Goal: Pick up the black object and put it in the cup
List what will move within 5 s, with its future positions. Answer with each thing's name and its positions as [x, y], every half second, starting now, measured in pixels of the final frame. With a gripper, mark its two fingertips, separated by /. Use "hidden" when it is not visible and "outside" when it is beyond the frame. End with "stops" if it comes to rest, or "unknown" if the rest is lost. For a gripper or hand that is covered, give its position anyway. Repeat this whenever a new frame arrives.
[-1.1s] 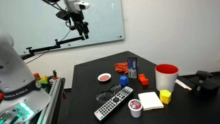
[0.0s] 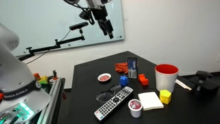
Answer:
black eraser with blue and white label: [132, 68] [132, 68] [132, 68] [132, 68] [132, 68] [132, 68] [132, 68] [133, 67] [135, 60] [146, 43] [155, 48]
gripper: [112, 38]/[106, 35] [123, 41]/[118, 38] [130, 43]/[127, 40] [129, 48]/[128, 45] [128, 58]/[129, 54] [131, 60]/[133, 55] [131, 65]/[133, 59] [133, 67]/[134, 64] [136, 60]/[136, 58] [148, 36]/[149, 34] [157, 43]/[159, 41]

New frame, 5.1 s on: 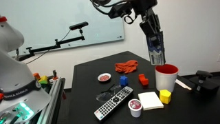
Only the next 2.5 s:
black eraser with blue and white label: [156, 49] [164, 56] [166, 56] [166, 63] [166, 70] [166, 75]
gripper: [158, 45]/[160, 43] [166, 52]/[168, 49] [168, 53]/[169, 50] [166, 52]/[169, 47] [158, 43]/[161, 37] [123, 38]/[124, 36]

